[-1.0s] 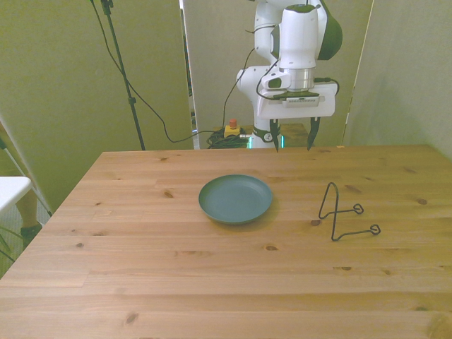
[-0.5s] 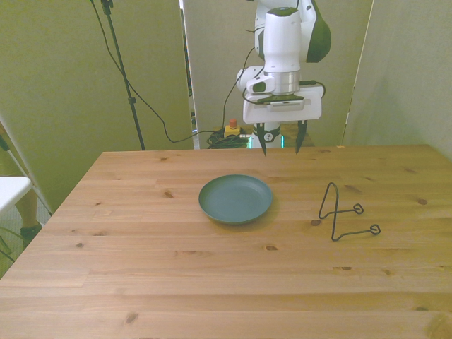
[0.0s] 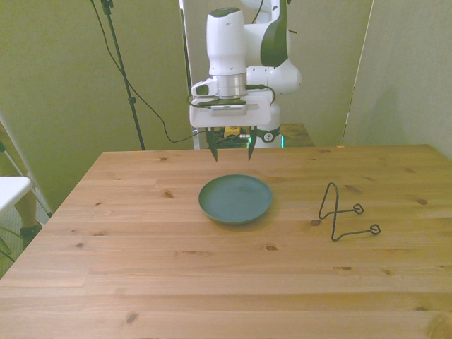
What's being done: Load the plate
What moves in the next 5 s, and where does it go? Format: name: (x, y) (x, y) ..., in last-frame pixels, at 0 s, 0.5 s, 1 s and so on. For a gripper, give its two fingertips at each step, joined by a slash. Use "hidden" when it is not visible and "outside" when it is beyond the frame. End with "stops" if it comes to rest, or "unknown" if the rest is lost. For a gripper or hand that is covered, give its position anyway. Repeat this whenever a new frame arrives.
teal plate: (235, 200) (235, 200) (235, 200) (235, 200) (235, 200) (239, 198) (244, 196) (251, 186) (272, 143) (323, 106) (353, 125)
robot gripper: (217, 162)/(249, 161) (174, 171)/(206, 170) (178, 189)/(210, 186) (190, 200)/(220, 196) (197, 201)/(222, 198) (202, 198)/(220, 196) (208, 195)/(218, 193) (215, 181)/(218, 180) (237, 125)/(241, 124) (288, 80)/(292, 79) (325, 90)/(328, 92)

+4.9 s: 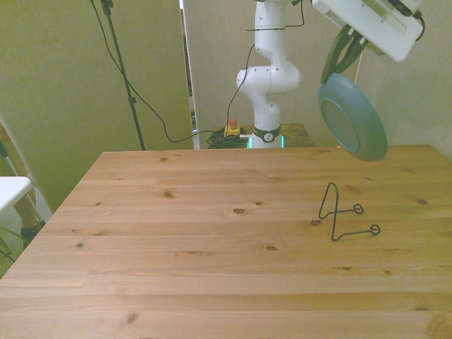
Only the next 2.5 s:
teal plate: (352, 117) (357, 157) (355, 176) (351, 186) (349, 193) (351, 198)
robot gripper: (322, 83)/(326, 84) (336, 119)/(339, 121) (339, 138)/(342, 141) (337, 149)/(340, 151) (333, 154)/(337, 158) (331, 150)/(337, 161)

